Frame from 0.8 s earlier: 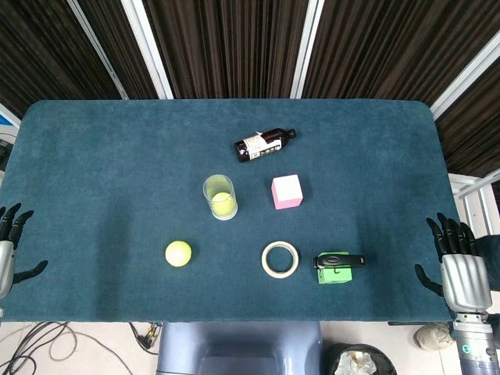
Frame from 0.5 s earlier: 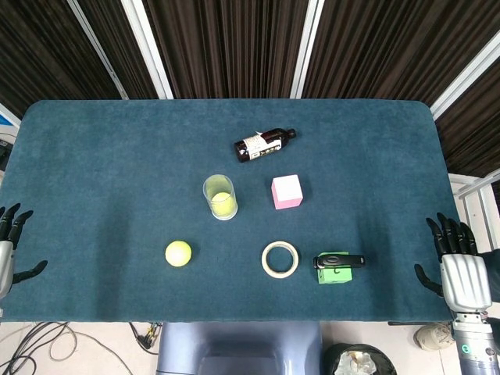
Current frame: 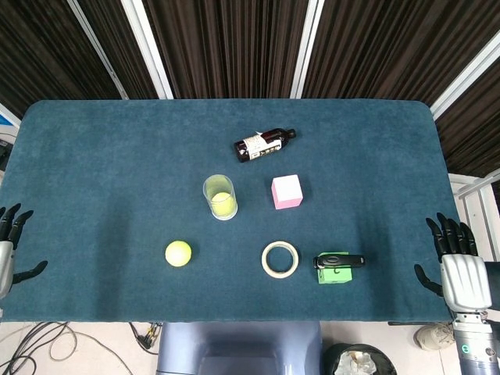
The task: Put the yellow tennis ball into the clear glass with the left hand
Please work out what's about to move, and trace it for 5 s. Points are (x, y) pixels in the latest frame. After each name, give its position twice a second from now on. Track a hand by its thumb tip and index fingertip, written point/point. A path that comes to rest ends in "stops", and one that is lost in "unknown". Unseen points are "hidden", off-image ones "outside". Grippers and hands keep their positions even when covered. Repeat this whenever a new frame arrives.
yellow tennis ball: (178, 253) (178, 253) (178, 253) (178, 253) (178, 253) (180, 253) (179, 223) (198, 201) (211, 192) (213, 192) (219, 195)
left robot hand: (47, 262)/(33, 212) (74, 263)/(73, 211) (123, 270)/(138, 223) (160, 274)/(184, 234) (173, 272)/(196, 241) (175, 267)/(193, 241) (174, 238)/(190, 209) (192, 217)/(210, 186) (207, 207)/(223, 176) (208, 208)/(223, 174) (200, 203)/(216, 166)
right robot hand: (416, 265)/(427, 219) (414, 265)/(424, 219) (417, 264)/(429, 218) (420, 263)/(433, 217) (423, 262)/(437, 216) (423, 262)/(437, 216) (420, 262)/(435, 216) (420, 262)/(435, 216) (423, 262)/(438, 216) stops

